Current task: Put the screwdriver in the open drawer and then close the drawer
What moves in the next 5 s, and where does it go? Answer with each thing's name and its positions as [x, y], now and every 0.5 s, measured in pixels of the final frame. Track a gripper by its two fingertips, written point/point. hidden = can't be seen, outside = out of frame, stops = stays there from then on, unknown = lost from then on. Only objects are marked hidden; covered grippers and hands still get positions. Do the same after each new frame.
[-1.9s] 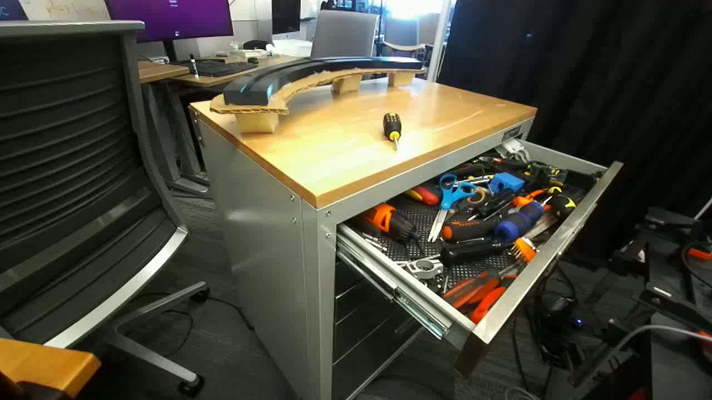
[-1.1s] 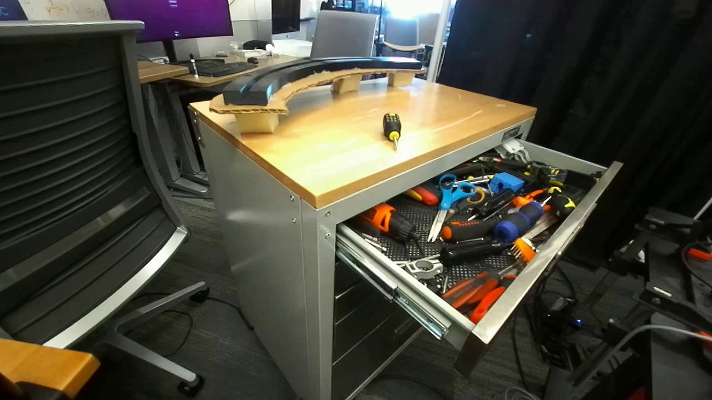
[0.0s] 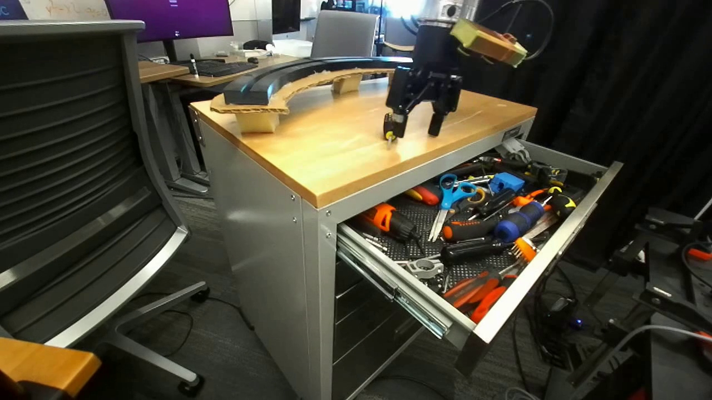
black and yellow stubby screwdriver: [392, 128] [376, 128] [379, 132] [396, 142] [425, 170] [411, 214] [408, 222] [408, 222] [407, 221] [389, 209] [385, 207]
metal tool drawer: [476, 231] [476, 231] [476, 231] [476, 231] [476, 231] [476, 231] [476, 231] [476, 231] [475, 230] [454, 217] [450, 214]
gripper: [434, 136]/[402, 138] [379, 125]/[339, 124] [372, 140]/[344, 141] [395, 153]/[391, 155] [445, 162]/[444, 164] [457, 137]/[445, 146] [550, 112]/[518, 134] [622, 173]/[595, 197] [626, 203]/[618, 215] [584, 204]/[584, 205] [584, 203]/[584, 203]

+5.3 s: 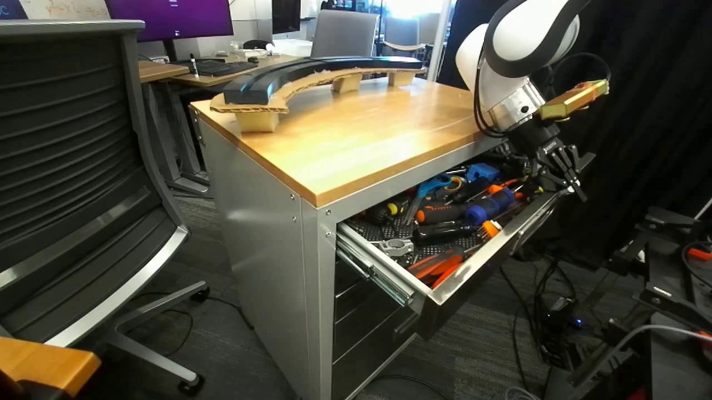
metal tool drawer: [451, 214] [440, 208] [439, 208] [439, 208] [439, 208] [439, 208] [439, 208] [439, 208] [439, 207] [433, 203] [406, 186]
gripper: [581, 203]/[581, 203] [564, 199]/[564, 199] [560, 203]/[560, 203] [554, 207]/[554, 207] [560, 207]/[560, 207] [561, 167]/[561, 166] [559, 109]/[559, 110] [556, 128]/[548, 139] [608, 151]/[588, 174] [562, 186]/[553, 194] [511, 179]/[510, 179]

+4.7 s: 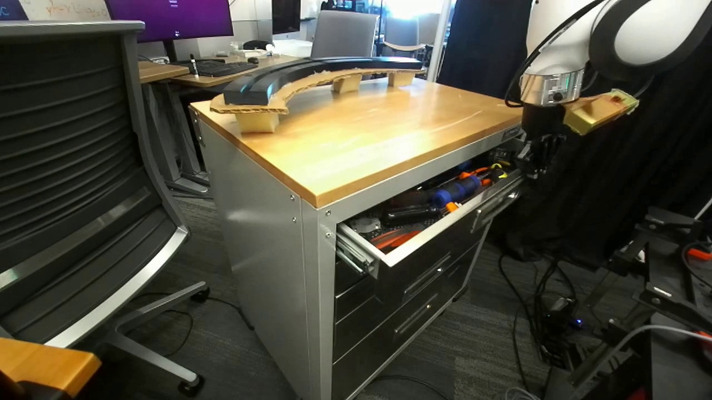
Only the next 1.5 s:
metal tool drawer: [419, 194] [396, 180] [388, 174] [388, 174]
gripper: [535, 186]/[533, 188] [495, 174]/[495, 174] [492, 163]/[486, 165] [523, 124]/[498, 131]

